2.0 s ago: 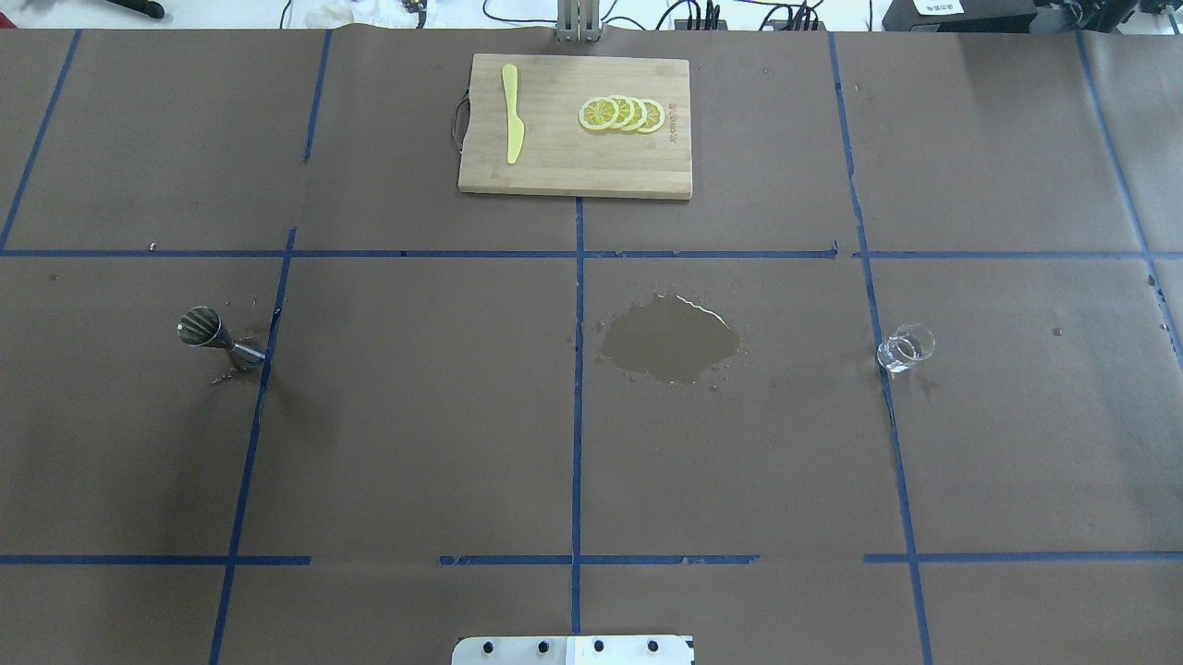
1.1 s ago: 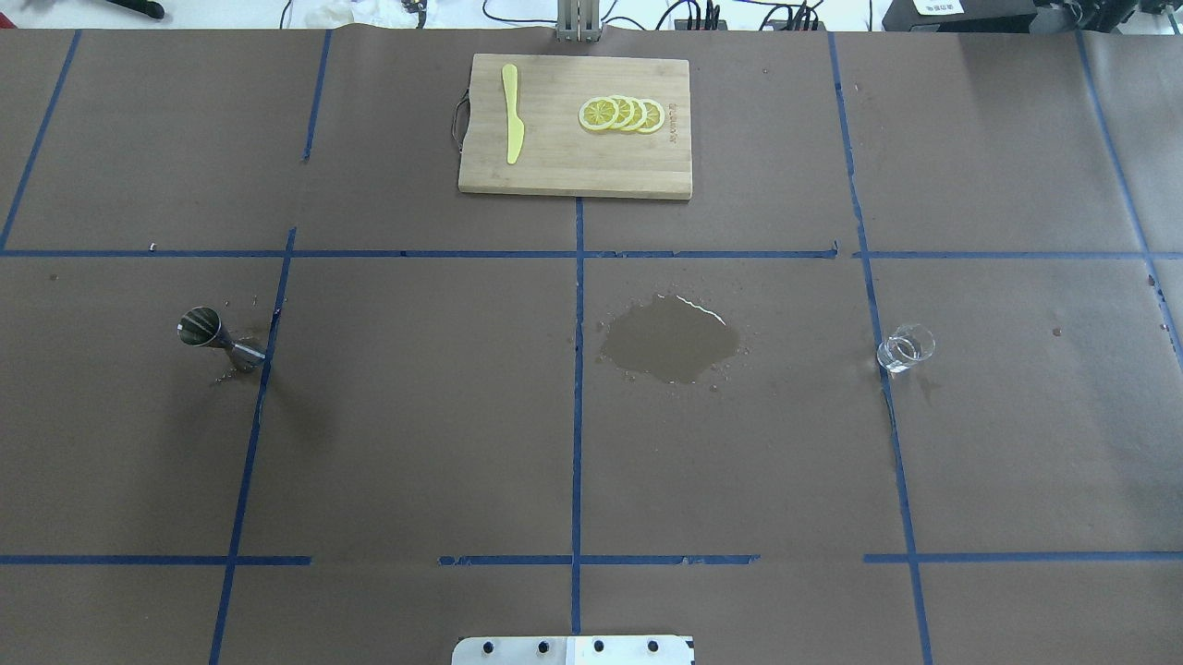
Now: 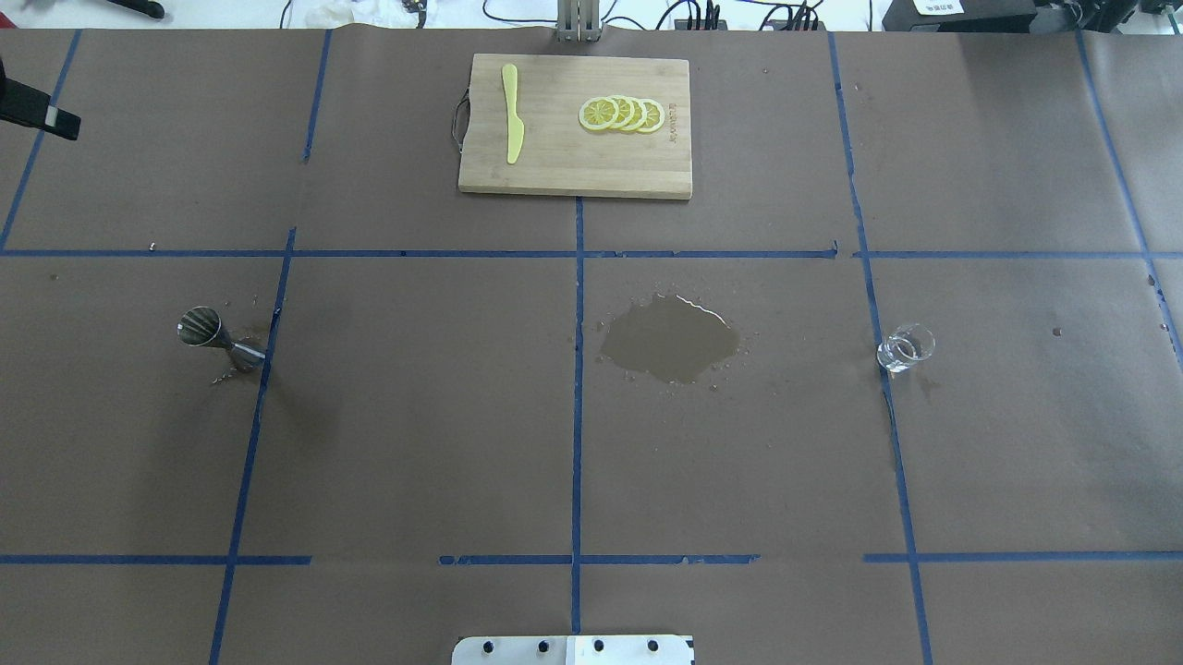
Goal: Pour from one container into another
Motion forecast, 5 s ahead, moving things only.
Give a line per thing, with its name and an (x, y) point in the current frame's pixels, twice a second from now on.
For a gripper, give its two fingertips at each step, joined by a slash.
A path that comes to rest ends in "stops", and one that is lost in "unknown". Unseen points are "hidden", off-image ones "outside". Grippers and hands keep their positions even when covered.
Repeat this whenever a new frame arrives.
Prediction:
robot's left gripper: outside/(72, 134) (64, 254)/(149, 252) (167, 387)/(248, 366) (168, 390)/(248, 369) (177, 366)/(250, 353) (172, 338)/(246, 334) (205, 340)/(273, 339) (212, 338)/(269, 338) (218, 337)/(266, 336) (214, 334)/(261, 333) (210, 330)/(256, 329)
robot's right gripper: outside outside outside (1169, 246)/outside (1155, 247)/outside (1137, 285)/outside (1116, 306)/outside (1087, 318)/(1167, 323) (1074, 325)/(1154, 328) stops

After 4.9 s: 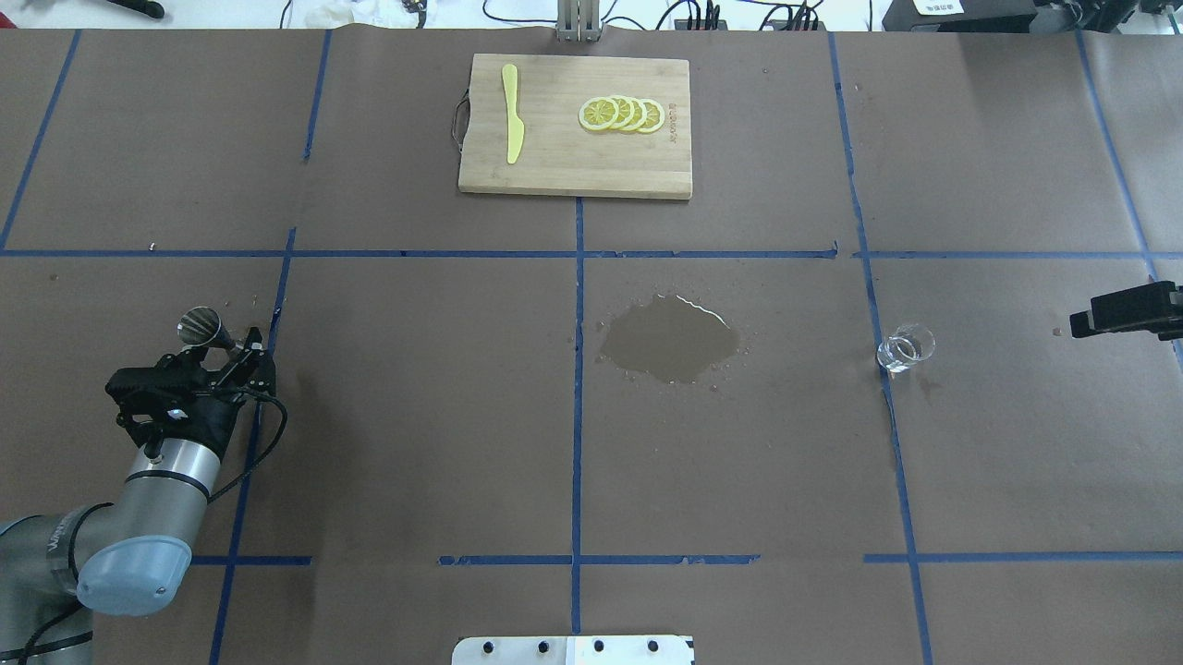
steel jigger: (222, 342) (221, 338) (218, 312) (230, 280) (242, 248) (282, 232) (307, 227) (327, 222) (342, 218) stops
robot's left gripper: (210, 331)/(257, 330) (216, 328)/(253, 327) (220, 304)/(238, 304) (219, 256)/(238, 257) (238, 238)/(255, 240) (291, 228)/(308, 229) (341, 223)/(358, 226) (349, 216)/(367, 219) stops
robot's right gripper: (1074, 328)/(1154, 331) (1074, 333)/(1155, 335) (1073, 335)/(1153, 337) (1067, 340)/(1150, 338) (1043, 363)/(1125, 360) (1010, 352)/(1092, 347) (972, 347)/(1053, 341) (942, 347)/(1016, 340) (929, 369)/(1004, 359) (904, 362)/(978, 352) (882, 354)/(953, 345)

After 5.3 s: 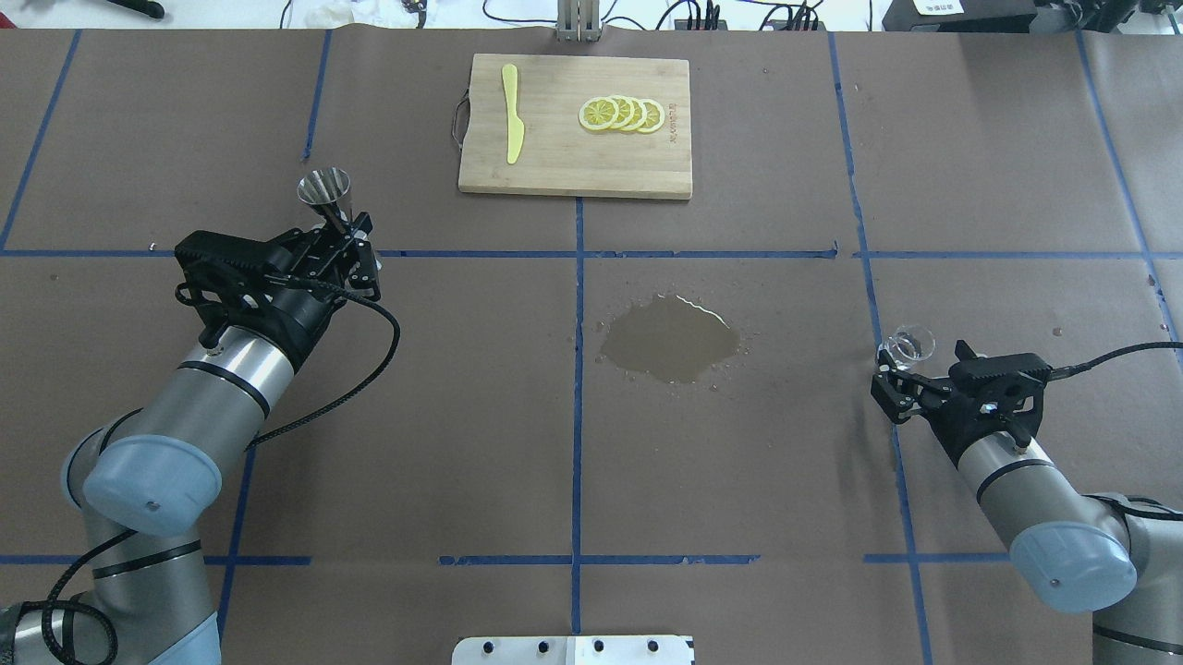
steel jigger: (342, 216) (340, 215) (340, 214) (340, 215) (342, 218) (342, 218) (342, 217) (342, 216) (344, 217) (346, 219) (373, 230)
small clear glass cup: (906, 347) (906, 347) (906, 347) (906, 347) (906, 347) (906, 347) (906, 347) (906, 347) (906, 332) (907, 313) (893, 294)
robot's right gripper: (882, 354)/(953, 345) (870, 355)/(939, 346) (870, 356)/(938, 347) (867, 356)/(935, 347) (871, 345)/(939, 337) (865, 338)/(931, 331) (866, 338)/(931, 331) (865, 337)/(924, 330) (874, 334)/(910, 329) (875, 317)/(911, 312) (873, 285)/(911, 276)

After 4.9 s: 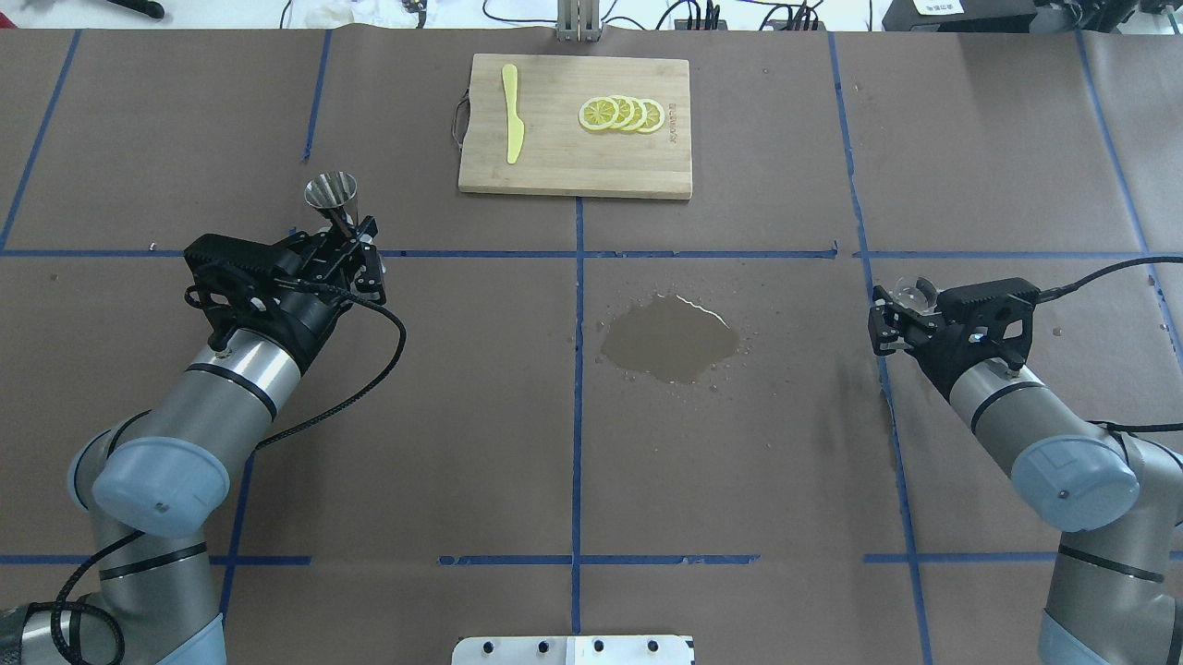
steel jigger: (348, 220) (447, 261) (518, 297) (557, 304) (593, 301) (628, 298) (650, 300) (663, 301) stops
small clear glass cup: (908, 299) (850, 280) (779, 261) (750, 245) (741, 231) (732, 217) hidden hidden hidden hidden hidden
robot's left gripper: (356, 216)/(374, 220) (442, 255)/(459, 260) (523, 296)/(540, 304) (556, 304)/(572, 314) (598, 300)/(613, 309) (627, 296)/(642, 306) (650, 299)/(665, 309) (662, 301)/(677, 310) stops
robot's right gripper: (876, 290)/(914, 283) (831, 274)/(869, 258) (737, 263)/(773, 241) (711, 260)/(744, 230) (713, 255)/(744, 217) (702, 239)/(733, 200) (700, 223)/(729, 183) (700, 213)/(727, 171) (704, 214)/(730, 170) (703, 218)/(727, 174) (692, 231)/(713, 186)

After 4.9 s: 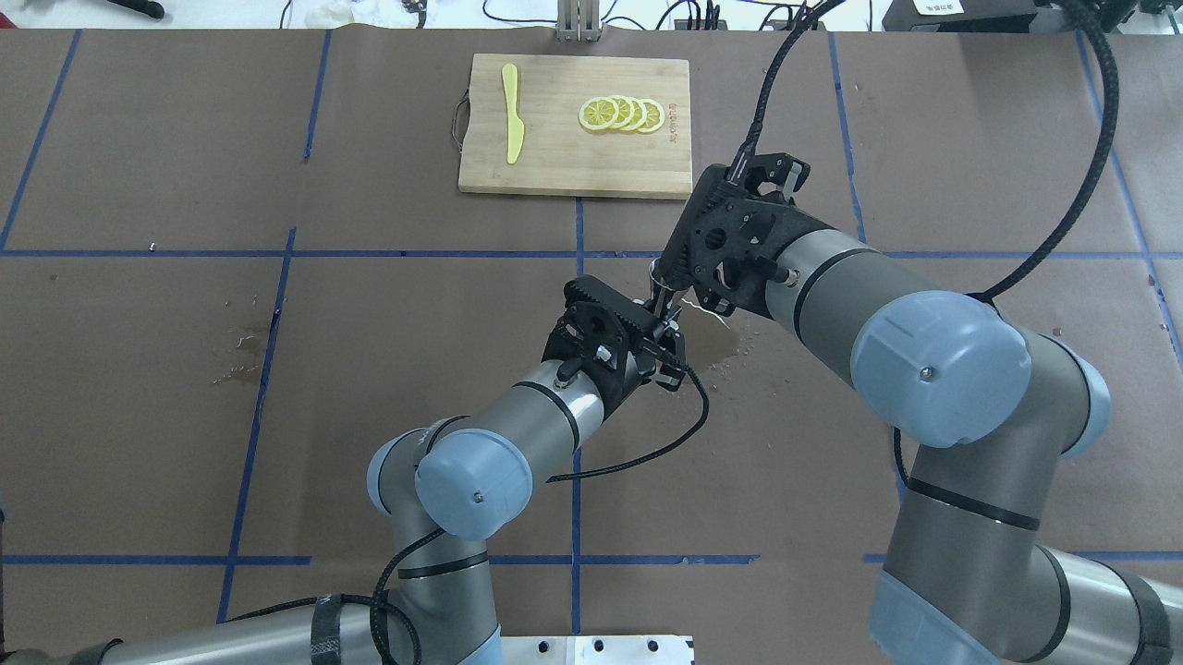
steel jigger: (665, 301) (665, 301) (665, 301) (665, 301) (665, 301) (665, 301) (665, 301) (664, 300) (660, 297) (649, 282) (635, 263)
small clear glass cup: hidden (712, 203) (706, 209) (703, 210) (700, 210) (698, 209) (697, 210) (698, 211) (693, 206) (712, 182) (745, 152)
robot's left gripper: (663, 299)/(678, 309) (663, 299)/(678, 309) (663, 299)/(678, 309) (663, 299)/(678, 309) (662, 299)/(678, 309) (662, 299)/(677, 309) (662, 299)/(677, 309) (663, 298)/(678, 308) (663, 296)/(678, 306) (660, 292)/(676, 301) (653, 268)/(669, 278)
robot's right gripper: (693, 229)/(715, 184) (690, 235)/(708, 190) (689, 234)/(703, 188) (692, 224)/(703, 178) (698, 217)/(707, 171) (700, 215)/(708, 168) (698, 215)/(706, 169) (691, 222)/(705, 176) (679, 221)/(701, 177) (686, 184)/(720, 142) (723, 140)/(768, 109)

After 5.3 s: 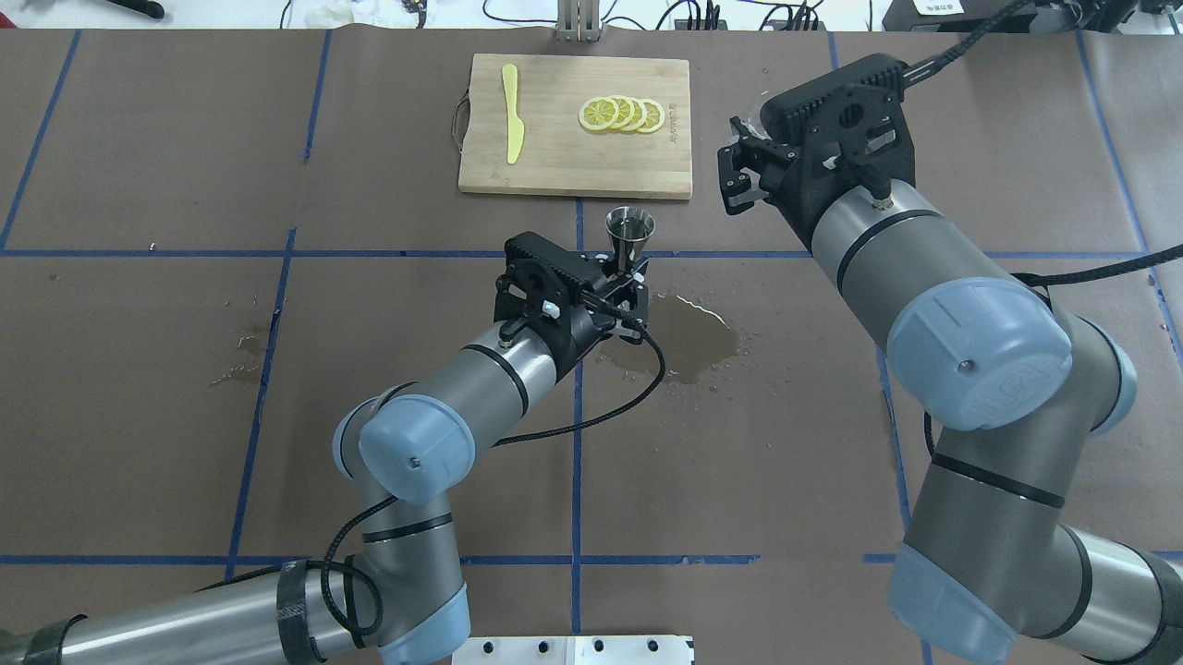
steel jigger: (627, 251) (523, 209) (406, 174) (291, 163) (255, 204) (218, 245) (212, 269) (211, 291) (212, 308) stops
small clear glass cup: (765, 133) (803, 134) (848, 177) (898, 188) (938, 208) (977, 229) (983, 235) (982, 238) (983, 243) (986, 256) (978, 266)
robot's left gripper: (627, 252)/(642, 260) (526, 206)/(542, 213) (411, 171)/(427, 174) (282, 153)/(298, 152) (183, 164)/(200, 161) (213, 236)/(229, 233) (198, 256)/(215, 253) (205, 280)/(221, 277) (216, 294)/(232, 292) (221, 301)/(237, 299) (221, 304)/(237, 302)
robot's right gripper: (737, 125)/(786, 104) (759, 134)/(808, 128) (804, 170)/(848, 176) (866, 189)/(909, 195) (927, 220)/(969, 226) (940, 224)/(981, 230) (940, 226)/(981, 231) (939, 227)/(980, 232) (945, 235)/(985, 241) (944, 245)/(983, 250) (936, 254)/(974, 259)

